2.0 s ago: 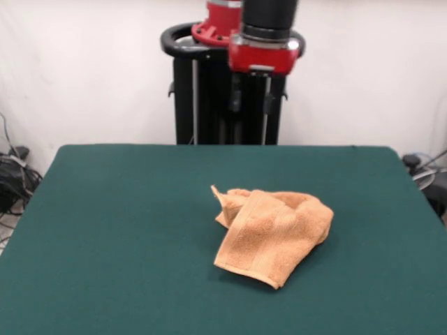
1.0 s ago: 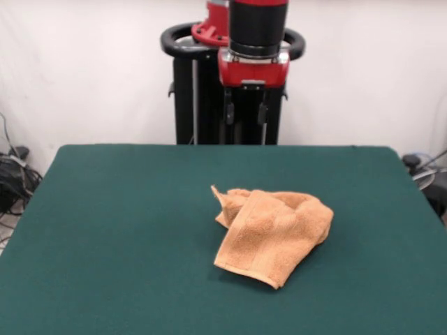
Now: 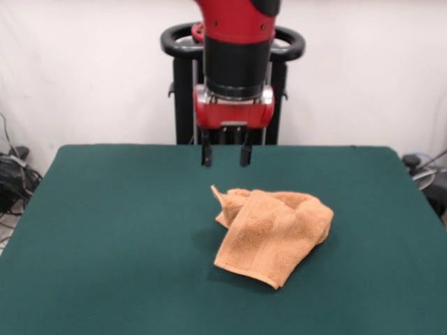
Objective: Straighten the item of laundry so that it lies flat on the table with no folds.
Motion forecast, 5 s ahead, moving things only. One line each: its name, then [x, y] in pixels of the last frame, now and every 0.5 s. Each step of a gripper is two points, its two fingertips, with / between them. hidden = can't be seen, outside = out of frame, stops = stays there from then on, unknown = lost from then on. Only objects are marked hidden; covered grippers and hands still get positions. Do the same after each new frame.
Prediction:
gripper: [243, 162]/[217, 163] [232, 183]/[206, 185] [230, 189]/[204, 191] [251, 210]/[225, 212] [275, 225]/[251, 229] [275, 226]/[251, 229] [273, 223]/[248, 227] [272, 223]/[248, 226] [276, 241]/[252, 245] [279, 262]/[256, 266] [279, 266]/[257, 271]

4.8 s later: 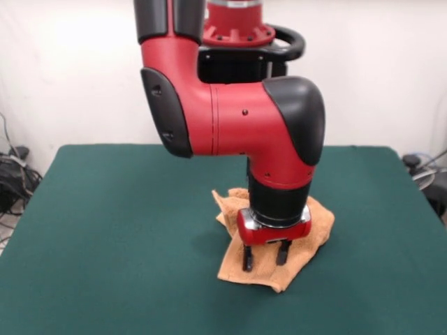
orange towel: [272, 236] [272, 236] [272, 236] [271, 235] [267, 228] [250, 217] [217, 204] [206, 259] [202, 281] stops
gripper: [279, 266]/[257, 270] [279, 266]/[257, 271] [270, 271]/[270, 271] [270, 270]/[270, 270] [263, 236]/[263, 236] [253, 172]/[253, 172] [230, 117]/[230, 117] [213, 66]/[213, 66] [187, 7]/[187, 7] [167, 0]/[167, 0] [182, 66]/[182, 66]

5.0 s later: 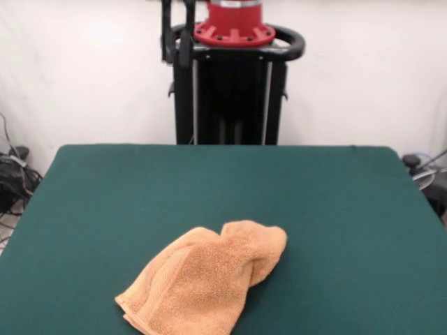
gripper: [182, 66]/[182, 66] [210, 128]/[210, 128] [232, 147]/[208, 149] [229, 161]/[202, 163] [201, 164]/[173, 166] [156, 158]/[128, 159] [141, 166]/[110, 167] [110, 154]/[77, 155] [101, 203]/[67, 204] [121, 260]/[88, 263] [128, 273]/[97, 276]

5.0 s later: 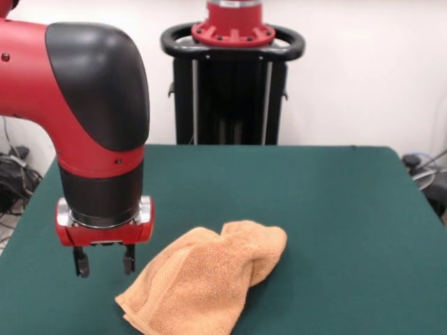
gripper: [128, 273]/[97, 276] [109, 265]/[76, 268] [115, 267]/[80, 269] [135, 284]/[102, 288] [146, 291]/[115, 295] [149, 291]/[117, 295] [147, 265]/[114, 269] [141, 283]/[105, 286] [159, 314]/[125, 319] [195, 332]/outside [203, 325]/[173, 331]

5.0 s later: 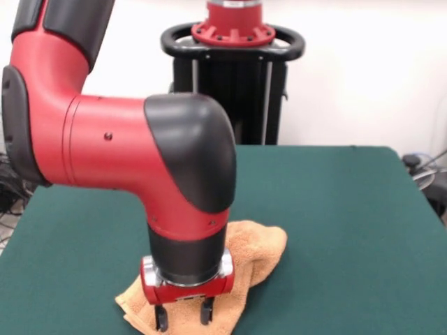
gripper: [203, 325]/[173, 332] [210, 306]/[180, 313] [200, 298]/[170, 304] [198, 299]/[169, 305] [204, 310]/[176, 316] [212, 319]/[185, 326] [200, 327]/[200, 327] [200, 325]/[200, 325] [206, 321]/[179, 329] [207, 321]/[180, 328] [209, 320]/[182, 328]

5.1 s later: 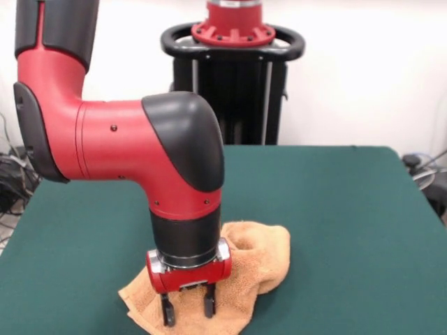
orange towel: [206, 281] [209, 278] [210, 278] [212, 278] [215, 278] [220, 278] stops
gripper: [209, 318]/[182, 326] [218, 307]/[204, 312] [222, 309]/[222, 309] [233, 305]/[210, 313] [241, 305]/[215, 314] [260, 288]/[235, 297] [278, 246]/[253, 256] [280, 232]/[256, 242] [280, 232]/[256, 242] [256, 267]/[229, 276] outside

